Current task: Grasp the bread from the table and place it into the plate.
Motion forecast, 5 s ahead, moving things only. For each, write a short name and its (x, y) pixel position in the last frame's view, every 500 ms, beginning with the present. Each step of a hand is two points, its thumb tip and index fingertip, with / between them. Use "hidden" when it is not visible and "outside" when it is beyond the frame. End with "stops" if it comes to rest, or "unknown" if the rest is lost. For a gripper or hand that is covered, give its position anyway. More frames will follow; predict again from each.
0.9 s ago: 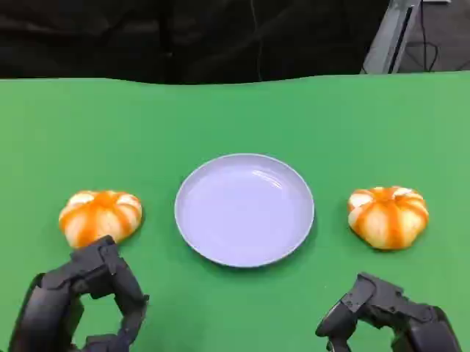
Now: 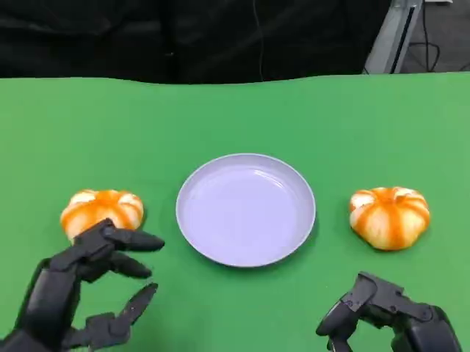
orange striped croissant: (101, 219) (101, 219) (101, 219) (101, 219) (102, 218) (103, 215) (113, 198) (184, 173) (235, 184) (249, 224) (249, 224)
left robot hand: (156, 285)/(164, 243) (134, 266)/(145, 203) (117, 249)/(129, 173) (117, 242)/(126, 187) (118, 238)/(124, 197) (121, 237)/(126, 201) (131, 219)/(137, 185) (196, 196)/(210, 160) (241, 209)/(264, 171) (253, 227)/(272, 150) (248, 228)/(258, 137)

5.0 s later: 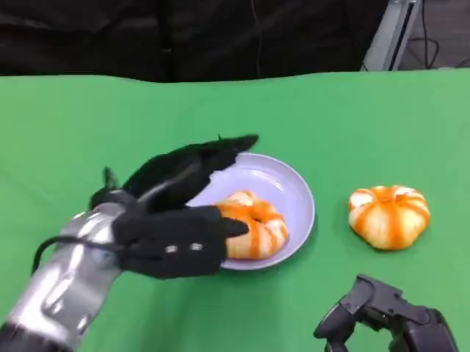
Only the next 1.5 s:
left robot hand: (248, 228)/(258, 137) (187, 234)/(205, 199) (151, 308)/(153, 304) (166, 303)/(150, 320)
right robot hand: (329, 342)/(316, 335) (328, 344)/(314, 336) (335, 343)/(322, 335) (341, 344)/(328, 335)

